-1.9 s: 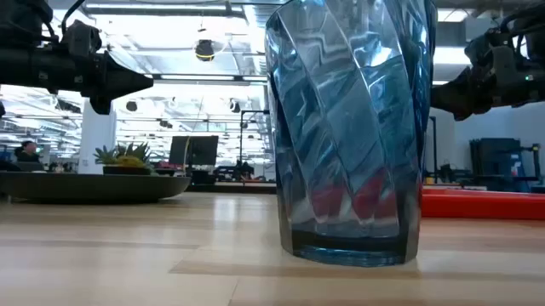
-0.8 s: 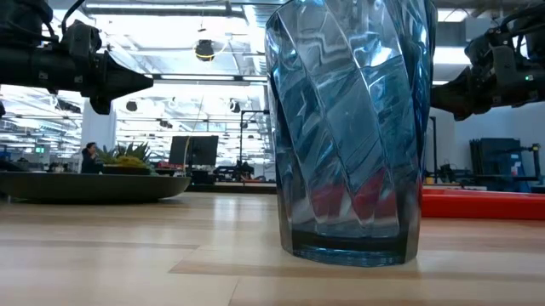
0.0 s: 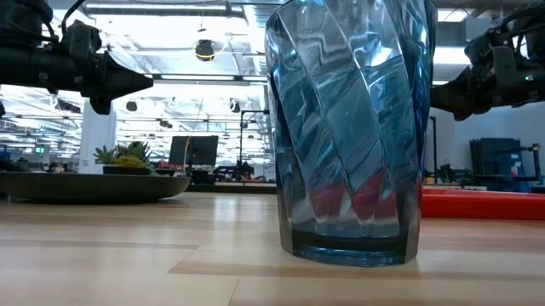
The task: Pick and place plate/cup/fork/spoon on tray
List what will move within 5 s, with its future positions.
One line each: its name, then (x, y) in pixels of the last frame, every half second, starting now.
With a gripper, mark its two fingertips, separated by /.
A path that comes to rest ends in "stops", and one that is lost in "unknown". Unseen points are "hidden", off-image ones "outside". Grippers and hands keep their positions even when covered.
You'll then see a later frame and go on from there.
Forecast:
red plastic tray: (481, 202) (481, 202) (481, 202) (481, 202) (481, 202) (481, 202) (481, 202) (481, 202) (481, 202) (476, 199) (470, 196)
robot's right gripper: (416, 102)/(416, 103) (416, 102)/(416, 103) (414, 87)/(414, 88) (433, 32)/(433, 34) (402, 80)/(402, 81) (413, 103)/(414, 104) (445, 157)/(454, 158) (461, 176)/(482, 176) (467, 192)/(486, 192) (465, 200)/(475, 200) (458, 186)/(464, 187)

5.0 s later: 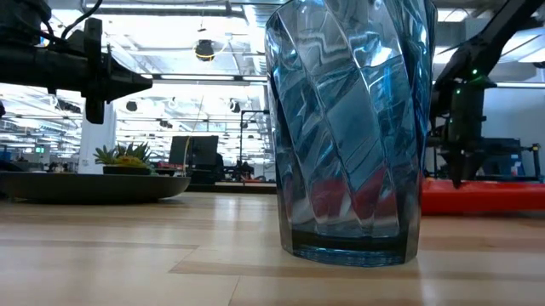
red plastic tray: (470, 196) (438, 178) (401, 165) (374, 167) (369, 173) (363, 180) (362, 188) (367, 193) (371, 196) stops
robot's right gripper: (458, 186)/(464, 187) (435, 156)/(440, 157) (409, 147)/(413, 148) (358, 145)/(360, 146) (336, 148)/(335, 148) (308, 159)/(308, 159) (295, 160)/(295, 160) (294, 167)/(293, 167) (294, 180)/(293, 180) (295, 185)/(294, 185) (294, 188)/(293, 187)

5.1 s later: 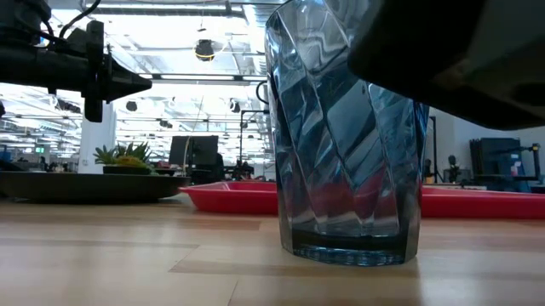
red plastic tray: (370, 201) (368, 201) (368, 201) (368, 201) (368, 201) (368, 201) (364, 201) (359, 201) stops
robot's left gripper: (152, 87)/(152, 87) (152, 87)/(152, 87) (152, 86)/(152, 86) (152, 96)/(152, 96) (153, 108)/(153, 108) (153, 108)/(153, 108) (153, 108)/(153, 108) (153, 108)/(153, 108) (148, 110)/(148, 110) (151, 113)/(151, 113) (137, 121)/(137, 121)
robot's right gripper: (291, 187)/(291, 186) (290, 186)/(290, 186) (303, 157)/(303, 158) (403, 158)/(403, 158) (473, 186)/(473, 186) (474, 186)/(475, 187) (481, 201)/(480, 201) (473, 201)/(473, 201) (438, 168)/(438, 168) (394, 134)/(394, 134) (358, 106)/(358, 106)

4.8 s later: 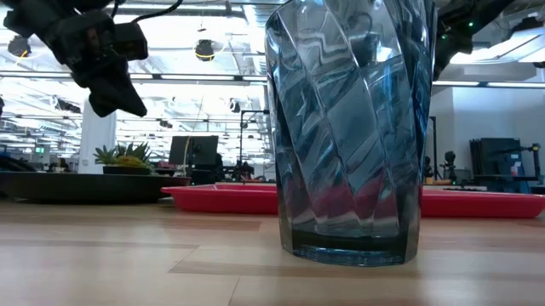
dark round plate: (87, 187) (87, 187) (90, 175) (93, 163) (118, 145) (222, 109) (283, 150) (287, 162) (291, 172) (295, 177) (298, 180)
robot's left gripper: (144, 113)/(144, 113) (136, 129)/(136, 124) (127, 171)/(130, 174) (107, 197)/(106, 200) (128, 112)/(128, 112) (225, 85)/(225, 85) (299, 123)/(299, 123) (310, 149)/(310, 149) (333, 167)/(333, 167) (344, 158)/(345, 158) (346, 180)/(348, 179)
robot's right gripper: (374, 122)/(374, 123) (354, 101)/(354, 102) (354, 102)/(354, 102) (355, 102)/(355, 103) (356, 101)/(357, 101) (364, 107)/(364, 107) (380, 109)/(380, 110) (389, 112)/(389, 112) stops

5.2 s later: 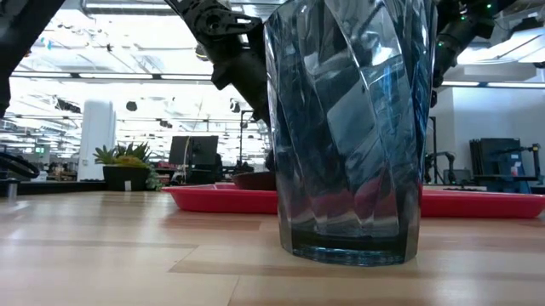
red plastic tray: (355, 201) (355, 201) (355, 201) (355, 201) (355, 201) (349, 201) (334, 201) (321, 201) (314, 201) stops
dark round plate: (298, 181) (299, 184) (299, 184) (299, 184) (299, 184) (297, 184) (290, 184) (284, 184) (280, 184) stops
robot's left gripper: (345, 188)/(349, 186) (359, 168)/(369, 159) (318, 114)/(319, 112) (200, 147)/(200, 147) (169, 181)/(169, 181) (164, 198)/(164, 198) (164, 198)/(164, 198) (152, 193)/(152, 193) (149, 193)/(149, 193) (151, 150)/(151, 150) (180, 118)/(180, 118)
robot's right gripper: (389, 110)/(389, 111) (390, 111)/(390, 112) (412, 125)/(412, 125) (450, 159)/(450, 159) (468, 184)/(469, 184) (465, 195)/(465, 195) (449, 194)/(450, 194) (447, 194)/(448, 194) (441, 192)/(442, 193) (447, 189)/(448, 189) (399, 134)/(399, 134)

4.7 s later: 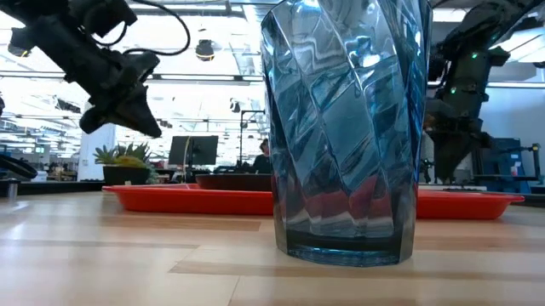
blue transparent cup: (346, 128) (346, 128) (346, 128) (346, 128) (346, 128) (346, 128) (348, 114) (355, 81) (365, 63) (379, 98) (382, 158)
robot's left gripper: (160, 135)/(160, 135) (182, 115)/(182, 115) (179, 111)/(179, 111) (179, 121)/(179, 121) (176, 118)/(176, 118) (172, 122)/(172, 122) (169, 125)/(169, 125) (168, 126)/(168, 126) (168, 126)/(168, 126) (173, 126)/(173, 126) (175, 127)/(175, 127)
robot's right gripper: (440, 178)/(440, 178) (384, 104)/(384, 104) (384, 86)/(384, 86) (387, 21)/(387, 22) outside outside (459, 18)/(395, 59) (398, 68)/(389, 74) outside (378, 93)/(378, 93) (375, 142)/(375, 142)

